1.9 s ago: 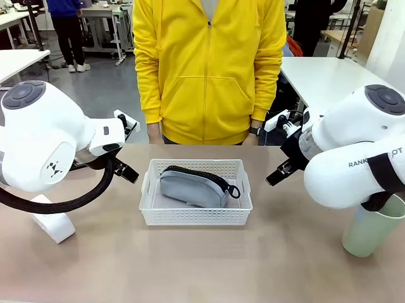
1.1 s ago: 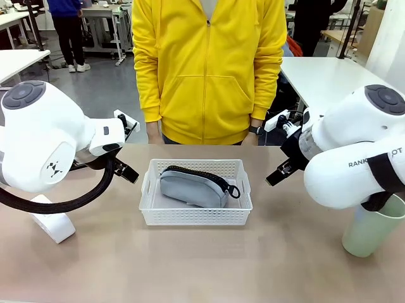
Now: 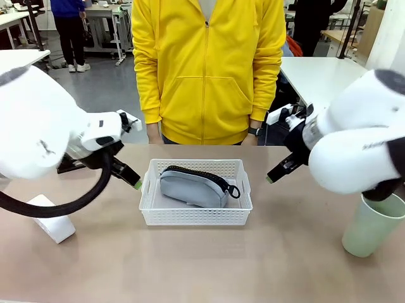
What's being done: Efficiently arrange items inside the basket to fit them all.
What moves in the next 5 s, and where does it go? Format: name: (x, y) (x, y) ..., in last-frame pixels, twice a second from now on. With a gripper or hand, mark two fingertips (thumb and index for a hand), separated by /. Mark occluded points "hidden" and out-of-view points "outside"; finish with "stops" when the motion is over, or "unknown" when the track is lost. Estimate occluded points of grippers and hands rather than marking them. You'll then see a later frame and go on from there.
gray zippered pouch: (196, 187) (196, 187) (196, 186) (196, 183) (227, 184) stops
hand on the left: (163, 148)/(158, 155) (171, 140)/(168, 149) (182, 139)/(180, 149) (180, 157)/(178, 168) (221, 145)/(215, 162) (211, 139)/(208, 149) (165, 147)/(161, 155) (142, 150)/(138, 158) stops
hand on the right: (240, 153)/(244, 161) (229, 139)/(230, 146) (212, 135)/(214, 140) (197, 167)/(213, 167) (220, 172)/(234, 177) (227, 153)/(240, 167) (234, 152)/(240, 161) (219, 150)/(223, 157) (222, 150)/(226, 157) (221, 150)/(225, 158) (219, 152)/(223, 159)
robot's left gripper: (140, 187)/(120, 173) (104, 156)/(89, 160) outside outside outside outside outside (31, 171)/(3, 178) (39, 180)/(7, 180) (41, 183)/(8, 183) (52, 194)/(18, 193)
robot's right gripper: (289, 167)/(268, 181) (309, 155)/(293, 145) outside outside outside stops

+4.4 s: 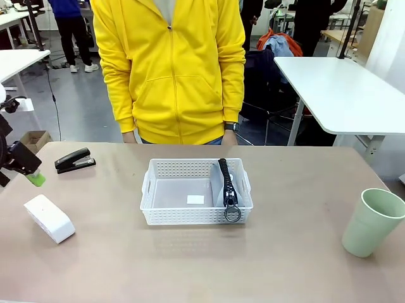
hand on the left: (137, 151)/(134, 159) (138, 151)/(134, 158) (144, 150)/(140, 158) (150, 150)/(146, 157) (156, 149)/(152, 157) (163, 148)/(158, 156) (164, 148)/(159, 156) stops
hand on the right: (221, 150)/(226, 158) (218, 151)/(222, 159) (223, 152)/(227, 160) (228, 152)/(233, 160) (233, 153)/(238, 160) (239, 153)/(243, 161) stops
robot's left gripper: (40, 183)/(8, 183) (53, 192)/(19, 191) (48, 197)/(10, 198) (48, 197)/(10, 198) (51, 196)/(12, 202) (53, 186)/(12, 197) (56, 179)/(18, 201) (56, 174)/(22, 198) (60, 186)/(25, 208) (69, 208)/(36, 230) (66, 214)/(32, 235)

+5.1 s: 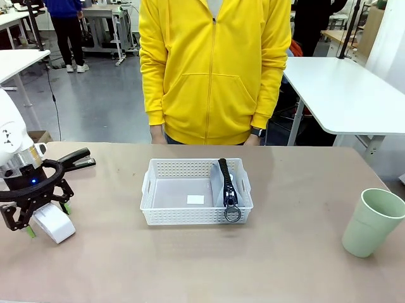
white digital clock: (49, 218) (49, 218) (52, 217) (46, 203) (39, 190) (40, 183) (52, 178) (93, 165) (145, 162) (178, 173) (179, 182)
robot's left gripper: (67, 214)/(33, 235) (56, 225)/(52, 227) (55, 223)/(52, 225) (62, 193)/(43, 205) (52, 184)/(33, 189) (56, 185)/(49, 180) (57, 189)/(48, 184) (72, 180)/(63, 175) (163, 167)/(153, 162) (189, 182)/(179, 177) (186, 189)/(177, 184)

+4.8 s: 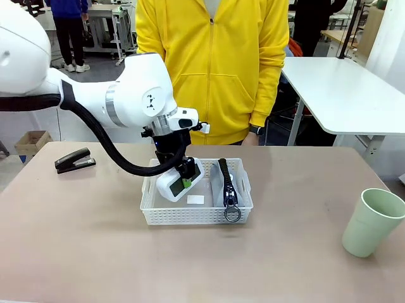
white digital clock: (180, 180) (176, 185) (176, 187) (176, 187) (176, 187) (176, 187) (177, 188) (191, 189) (211, 189) stops
hand on the left: (167, 149)/(163, 157) (167, 149)/(163, 157) (167, 149)/(163, 157) (167, 149)/(162, 157) (167, 149)/(162, 156) (169, 140)/(167, 147) (170, 157)/(163, 165) (184, 181)/(175, 193) (195, 177)/(191, 192) (170, 161)/(166, 171) (153, 152)/(148, 160)
hand on the right: (240, 152)/(244, 160) (239, 152)/(244, 160) (239, 152)/(244, 160) (239, 152)/(243, 159) (239, 151)/(243, 159) (232, 139)/(234, 146) (203, 140)/(204, 154) (185, 152)/(189, 171) (201, 155)/(210, 169) (219, 153)/(225, 163) (229, 151)/(233, 158)
robot's left gripper: (188, 186)/(179, 180) (182, 194)/(173, 188) (184, 192)/(171, 184) (187, 191)/(170, 181) (174, 150)/(157, 145) (66, 129)/(66, 139) outside outside/(4, 154) outside/(2, 154) outside/(2, 154) (7, 124)/(7, 153)

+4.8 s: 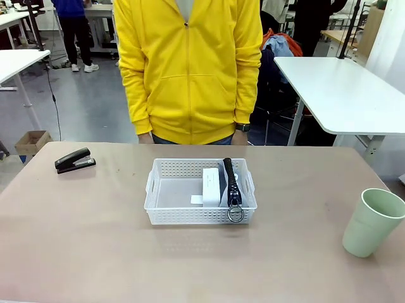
hand on the left: (154, 151)/(150, 158) (150, 154)/(146, 162) (146, 158)/(142, 165) (154, 157)/(150, 165) (166, 157)/(162, 164) stops
hand on the right: (230, 151)/(234, 159) (227, 150)/(232, 157) (225, 148)/(229, 156) (228, 150)/(232, 158) (236, 151)/(240, 158) stops
robot's left gripper: outside/(3, 155) (41, 110)/(19, 135) (68, 124)/(36, 137) (84, 143)/(55, 152) (87, 145)/(59, 154) (83, 149)/(55, 153) (71, 152)/(55, 143) (37, 166)/(46, 153) (54, 162)/(62, 149) (59, 163)/(64, 151) (62, 163)/(69, 149)

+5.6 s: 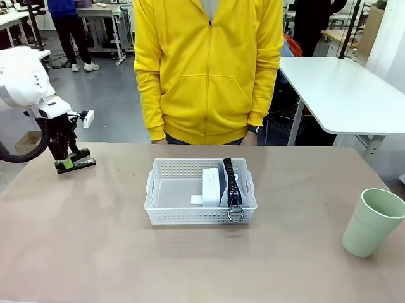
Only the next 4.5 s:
black stapler: (75, 161) (75, 161) (75, 161) (75, 161) (76, 160) (76, 160) (75, 158) (74, 157) (58, 154) (35, 147)
robot's left gripper: (69, 167)/(77, 153) (71, 166)/(78, 152) (75, 171)/(82, 158) (77, 171)/(82, 158) (77, 169)/(81, 155) (78, 169)/(81, 156) (78, 167)/(80, 158) (77, 167)/(79, 161) (61, 165)/(66, 159) (40, 159)/(45, 152)

